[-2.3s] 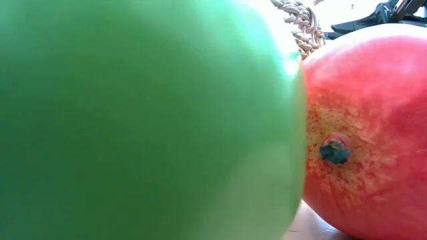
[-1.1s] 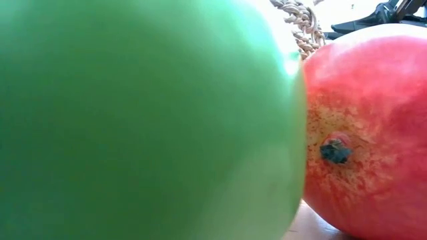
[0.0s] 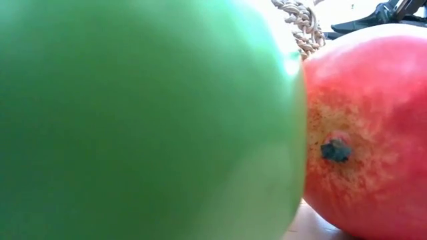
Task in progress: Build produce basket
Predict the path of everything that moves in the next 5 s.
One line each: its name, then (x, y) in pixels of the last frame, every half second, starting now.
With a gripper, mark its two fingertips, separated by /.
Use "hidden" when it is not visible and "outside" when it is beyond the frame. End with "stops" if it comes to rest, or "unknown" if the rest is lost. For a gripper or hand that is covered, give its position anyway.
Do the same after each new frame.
robot's left gripper: (227, 83)/(260, 58) (231, 82)/(267, 51) (263, 21)/outside outside (132, 27)/(155, 11) (77, 42)/(102, 39) (51, 79)/(86, 75) (66, 92)/(99, 93) (61, 105)/(93, 109) (57, 119)/(90, 122) (72, 137)/(105, 127)

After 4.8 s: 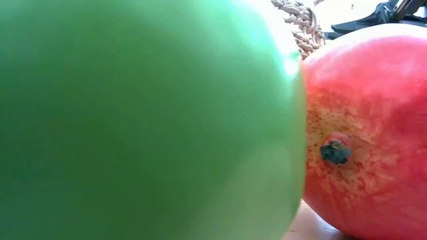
robot's left gripper: (60, 136)/(95, 133) (77, 107)/(107, 106) (63, 112)/(87, 122) (58, 123)/(82, 134) (61, 125)/(82, 136) (82, 122)/(102, 127) (86, 127)/(99, 130) (82, 128)/(104, 127) (89, 121)/(123, 110) (92, 129)/(127, 123) (85, 142)/(122, 139)

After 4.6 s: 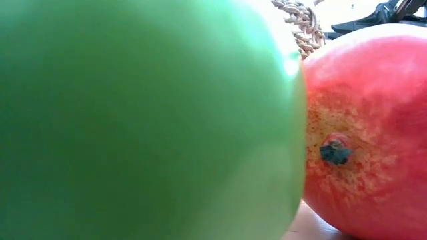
robot's left gripper: (91, 133)/(126, 128) (85, 142)/(121, 139) (88, 143)/(116, 142) (116, 113)/(140, 111) (172, 23)/(189, 11) outside outside outside outside outside outside

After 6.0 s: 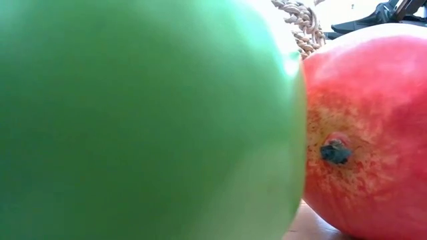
robot's left gripper: (250, 7)/outside (238, 62)/(267, 36) (235, 73)/(267, 46) (226, 78)/(265, 48) (260, 0)/outside outside outside outside outside outside outside
robot's right gripper: (331, 27)/(327, 33) (331, 27)/(328, 33) (331, 27)/(328, 33) (331, 27)/(327, 33) (331, 27)/(327, 33) (331, 27)/(327, 33) (331, 27)/(327, 33) (331, 26)/(327, 33) outside outside outside

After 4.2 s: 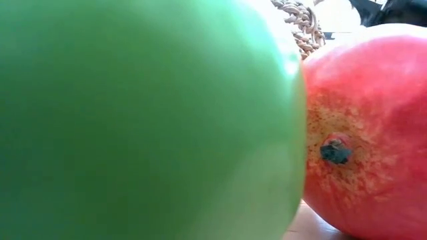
red pomegranate: (386, 132) (386, 132) (386, 132) (386, 132) (386, 132) (386, 132) (386, 132) (386, 132) (386, 132) (388, 133) (400, 138)
robot's left gripper: outside outside outside (93, 6)/outside stops
robot's right gripper: outside outside outside outside outside outside outside outside/(419, 77) outside/(324, 72) outside/(299, 89) (370, 69)/(329, 127)

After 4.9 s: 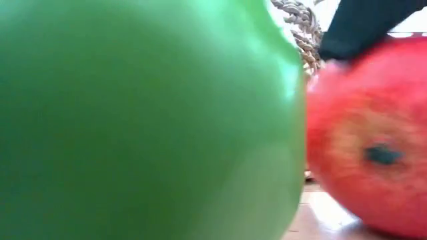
red pomegranate: (398, 138) (407, 137) (403, 63) hidden hidden hidden hidden hidden hidden hidden hidden
robot's right gripper: (360, 38)/(322, 118) outside/(388, 160) outside/(400, 112) outside outside outside outside outside outside outside outside

